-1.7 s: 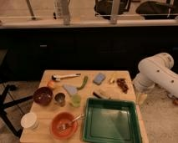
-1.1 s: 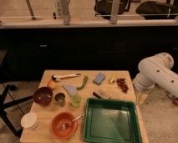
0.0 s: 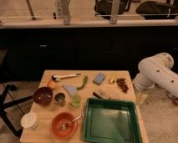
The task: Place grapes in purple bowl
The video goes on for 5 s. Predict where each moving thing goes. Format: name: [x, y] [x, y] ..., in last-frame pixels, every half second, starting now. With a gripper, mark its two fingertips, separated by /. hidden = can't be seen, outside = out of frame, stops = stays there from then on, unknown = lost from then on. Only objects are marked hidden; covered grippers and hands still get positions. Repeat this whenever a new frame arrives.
robot's right gripper: [137, 104]/[132, 84] [137, 104]/[132, 84] [137, 104]/[132, 84] [131, 103]/[127, 83] [126, 97]/[130, 80] [128, 96]/[134, 80] [128, 96]/[134, 80] [128, 94]/[134, 79] [128, 92]/[134, 78] [125, 91]/[131, 78] [124, 90]/[130, 77]

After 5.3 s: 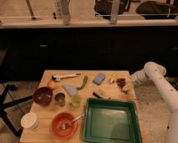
bunch of dark red grapes: [122, 85] [122, 85] [122, 85] [122, 84] [120, 83] [117, 81] [113, 79] [110, 79] [108, 79] [102, 78] [92, 74]
robot's right gripper: [123, 90]/[128, 78] [122, 90]/[127, 79] [122, 89]/[125, 82] [124, 85]/[124, 84] [126, 81]/[126, 80] [125, 77]/[125, 76] [116, 73]/[117, 72] [110, 73]/[110, 72] [110, 73]/[110, 72] [105, 71]/[105, 70] [92, 67]/[92, 66]

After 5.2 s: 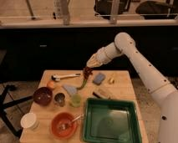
bunch of dark red grapes: [87, 73] [78, 76] [74, 78] [74, 77] [71, 76] [60, 75] [52, 77] [44, 80] [39, 84] [39, 86] [40, 88]
robot's right gripper: [88, 66]/[88, 65] [77, 68]/[77, 67] [76, 70]/[76, 69] [76, 70]/[76, 69] [72, 68]/[71, 67] [62, 66]/[61, 65] [51, 68]/[50, 67] [42, 73]/[41, 72] [38, 77]/[37, 76] [38, 79]/[37, 78] [38, 81]/[37, 80]

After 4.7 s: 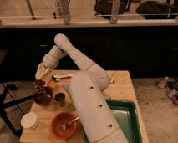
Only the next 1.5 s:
bunch of dark red grapes: [39, 87] [41, 88] [41, 90] [41, 90]
robot's right gripper: [38, 80]/[37, 79] [39, 81]/[38, 81] [40, 83]/[39, 81] [43, 86]/[35, 79]

